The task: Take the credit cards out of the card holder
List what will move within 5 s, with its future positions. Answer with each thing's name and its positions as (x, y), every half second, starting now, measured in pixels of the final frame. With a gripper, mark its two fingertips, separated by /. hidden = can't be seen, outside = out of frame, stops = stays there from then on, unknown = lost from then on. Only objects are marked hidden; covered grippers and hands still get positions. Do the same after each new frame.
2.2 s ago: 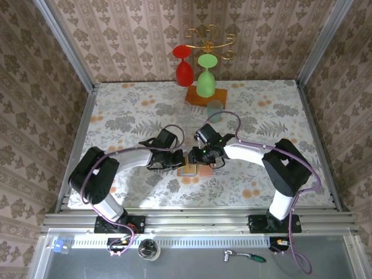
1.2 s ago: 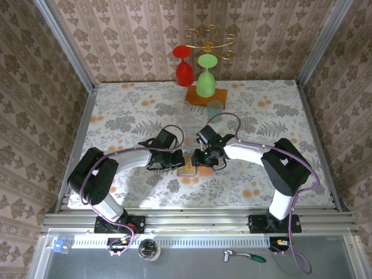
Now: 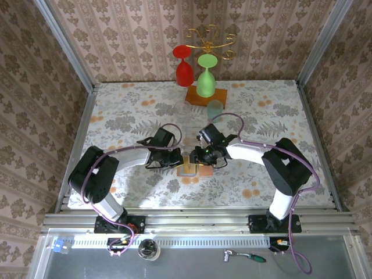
orange credit card: (189, 164) (190, 164) (192, 164) (192, 165) (192, 165) (193, 165) (195, 164) (202, 163) (201, 153) (200, 143) (199, 137)
robot's right gripper: (191, 161)/(196, 162) (191, 163)/(196, 164) (196, 163)/(200, 164) (196, 163)/(201, 164) (196, 164)/(201, 165) (196, 163)/(198, 164) (200, 160)/(201, 161) (205, 159)/(206, 159) (206, 150)/(206, 150) (202, 138)/(203, 138) (200, 133)/(200, 132)

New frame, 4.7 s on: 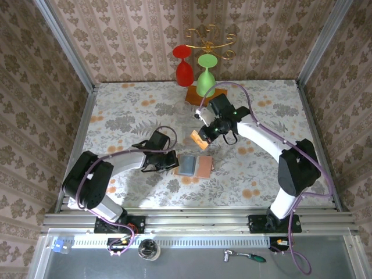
robot's left gripper: (177, 165)/(178, 165) (174, 164)/(174, 163) (165, 162)/(166, 162) (162, 166)/(162, 166) (161, 165)/(162, 165) (162, 165)/(162, 165) (172, 161)/(173, 161) (178, 165)/(178, 164) stops
robot's right gripper: (201, 136)/(201, 136) (199, 131)/(199, 131) (197, 129)/(197, 129) (198, 139)/(198, 139) (196, 139)/(196, 139) (195, 135)/(196, 132) (200, 137)/(200, 136) (196, 152)/(196, 151) (196, 152)/(197, 152) (196, 154)/(198, 154) (192, 158)/(196, 158)

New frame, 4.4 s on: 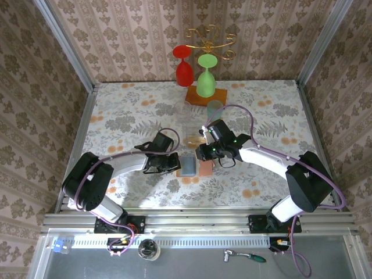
robot's right gripper: (197, 154)/(199, 154) (193, 156)/(196, 156) (190, 161)/(196, 162) (186, 161)/(191, 162) (187, 163)/(191, 164) (190, 165)/(195, 166) (190, 165)/(195, 166) (191, 165)/(195, 165) (187, 161)/(190, 162) (186, 164)/(190, 164) (188, 164)/(192, 165)

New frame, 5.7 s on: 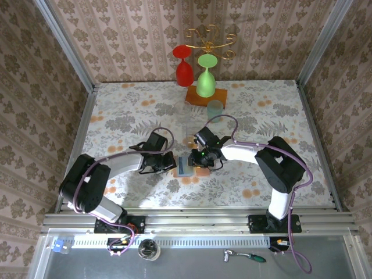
robot's left gripper: (175, 167)/(175, 167) (178, 160)/(181, 158) (182, 162)/(185, 160) (183, 163)/(186, 161) (185, 164)/(188, 162) (194, 160)/(198, 158) (198, 160)/(203, 157) (200, 159)/(206, 156) (190, 158)/(195, 155) (178, 163)/(183, 159) (178, 164)/(181, 161)
robot's right gripper: (190, 165)/(193, 165) (190, 165)/(193, 165) (190, 165)/(193, 166) (190, 165)/(194, 166) (192, 162)/(196, 163) (203, 156)/(207, 157) (208, 157)/(213, 158) (208, 156)/(213, 157) (200, 159)/(205, 160) (192, 161)/(198, 161) (191, 162)/(196, 163)

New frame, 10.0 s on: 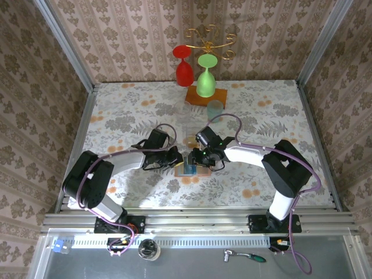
blue credit card: (189, 165) (189, 165) (189, 166) (189, 166) (190, 165) (193, 164) (197, 163) (200, 160) (199, 152) (198, 143) (199, 134)
robot's left gripper: (183, 161)/(183, 161) (183, 164)/(183, 164) (183, 164)/(183, 164) (183, 164)/(183, 164) (183, 164)/(183, 164) (183, 164)/(183, 164) (182, 164)/(182, 164) (182, 161)/(182, 160) (175, 158)/(175, 158) (171, 159)/(172, 159) (169, 161)/(170, 161)
robot's right gripper: (190, 162)/(195, 163) (193, 164)/(198, 165) (191, 163)/(196, 164) (193, 163)/(195, 165) (194, 163)/(195, 164) (197, 160)/(198, 161) (200, 160)/(201, 160) (203, 157)/(204, 158) (200, 145)/(200, 145) (199, 140)/(200, 140) (199, 129)/(199, 129)

